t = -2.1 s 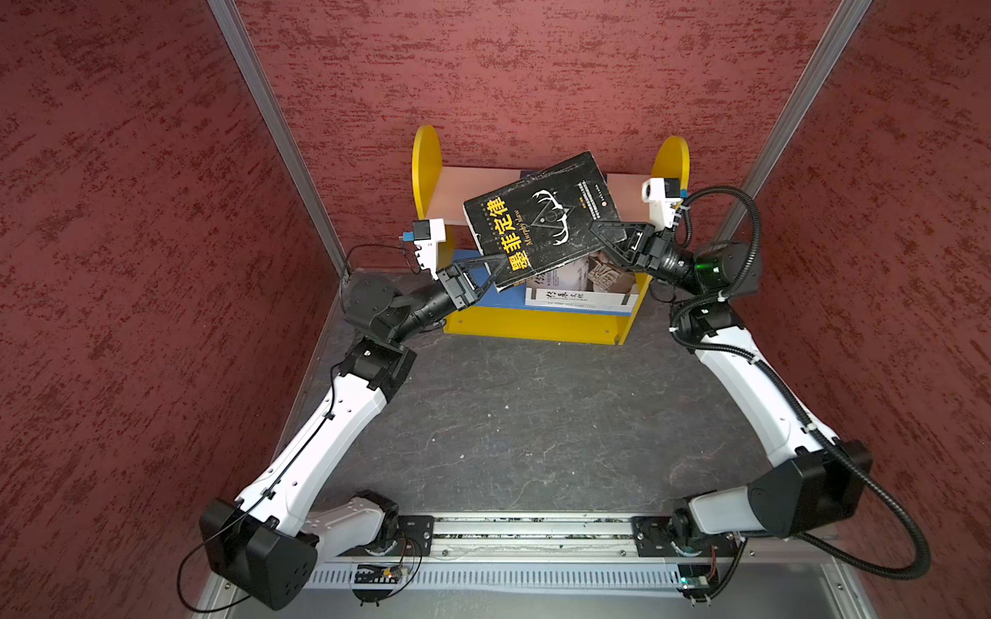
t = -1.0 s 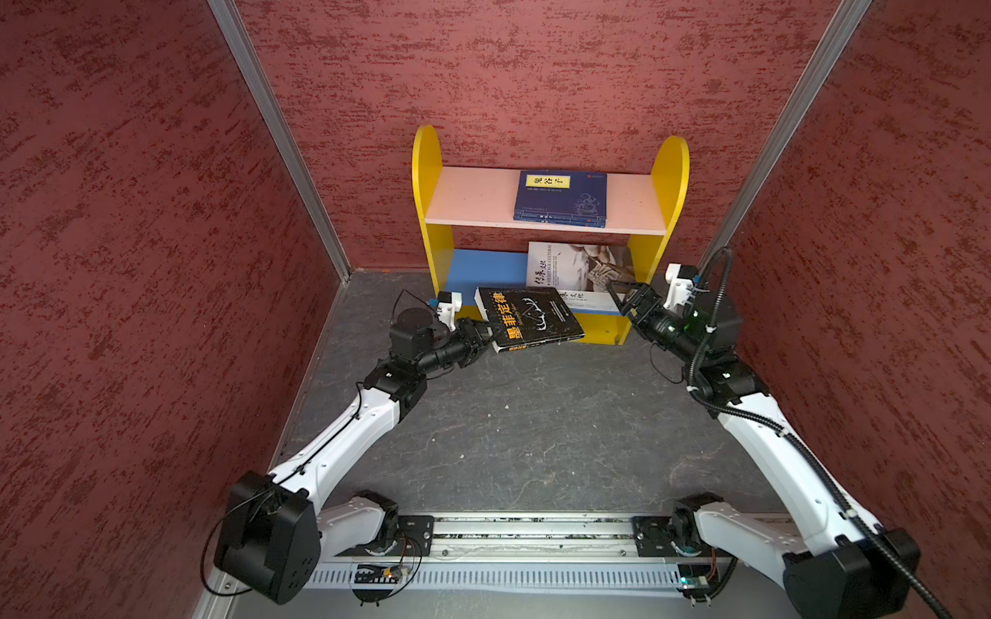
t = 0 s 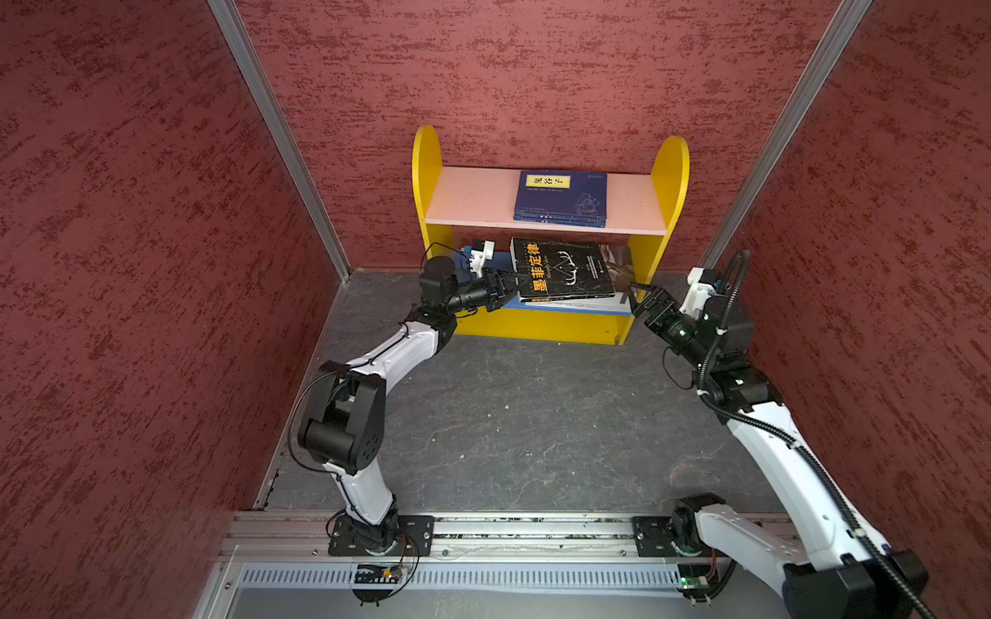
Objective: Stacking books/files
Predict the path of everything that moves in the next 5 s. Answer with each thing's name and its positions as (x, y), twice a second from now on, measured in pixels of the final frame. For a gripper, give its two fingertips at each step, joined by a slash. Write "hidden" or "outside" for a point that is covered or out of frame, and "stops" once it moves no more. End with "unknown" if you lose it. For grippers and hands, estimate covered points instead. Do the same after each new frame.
black book with yellow title: (562, 271) (577, 262) (593, 260) (595, 260) (590, 265) (584, 263) stops
robot's left gripper: (530, 281)/(531, 278) (545, 268)/(546, 265) (563, 263)/(564, 260) (566, 263)/(567, 261) (557, 269)/(572, 254) (549, 263)/(571, 251) (543, 257)/(565, 246) (526, 260)/(554, 250) (510, 266)/(540, 258) (516, 263)/(542, 254) (525, 263)/(549, 252)

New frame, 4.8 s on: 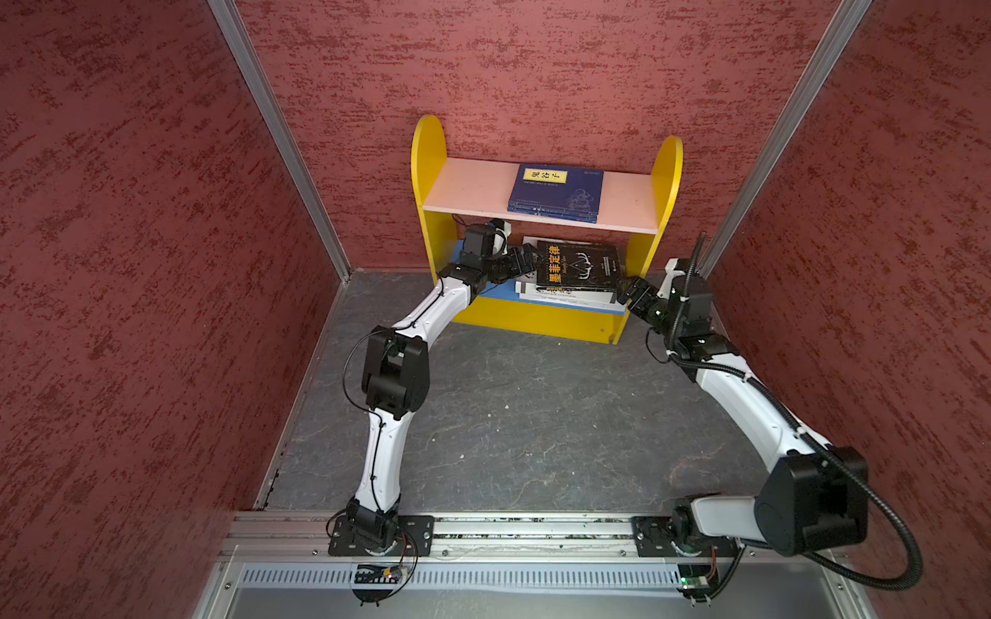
robot's left gripper: (521, 266)/(546, 256) (527, 261)/(550, 250) (527, 261)/(550, 248) (528, 259)/(551, 246) (525, 267)/(548, 254) (518, 276)/(542, 263) (526, 295)/(553, 286) (544, 289)/(560, 276) (551, 285)/(567, 272) (555, 281)/(570, 268) (556, 298)/(574, 283)
robot's right gripper: (620, 279)/(645, 296) (626, 275)/(651, 293) (638, 275)/(662, 293) (638, 275)/(662, 294) (640, 275)/(663, 293) (639, 281)/(662, 299) (637, 283)/(660, 301) (638, 289)/(660, 307) stops

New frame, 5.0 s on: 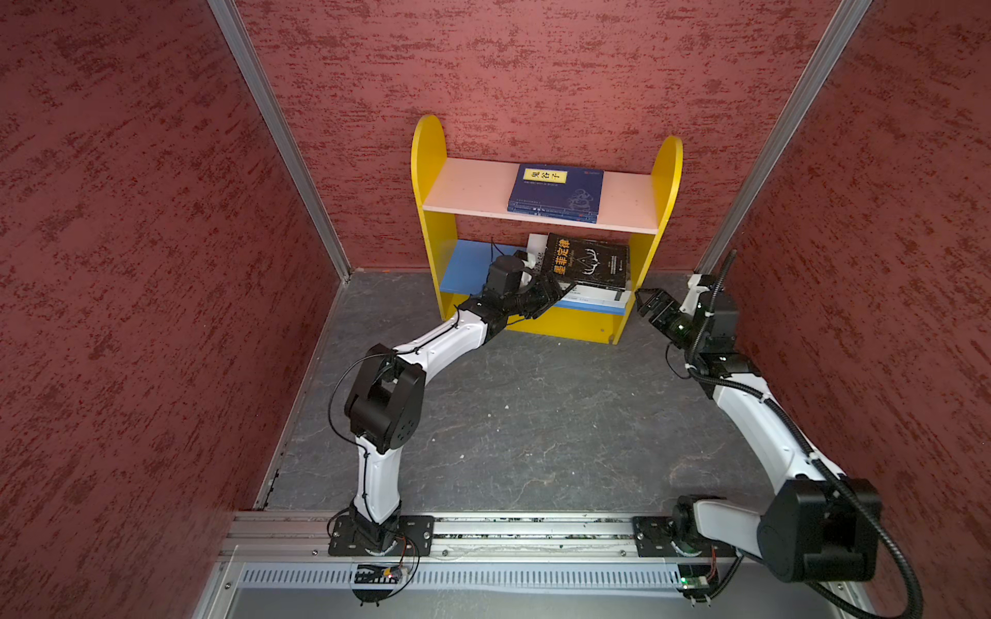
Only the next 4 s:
robot's left gripper: (556, 298)/(574, 283) (481, 321)/(512, 305) (393, 358)/(433, 348) (383, 357)/(421, 350) (369, 355)/(408, 346) (374, 359)/(411, 350) (382, 350)/(418, 343) stops
robot's right gripper: (639, 291)/(662, 311) (652, 310)/(681, 331) (661, 340)/(696, 359) stops

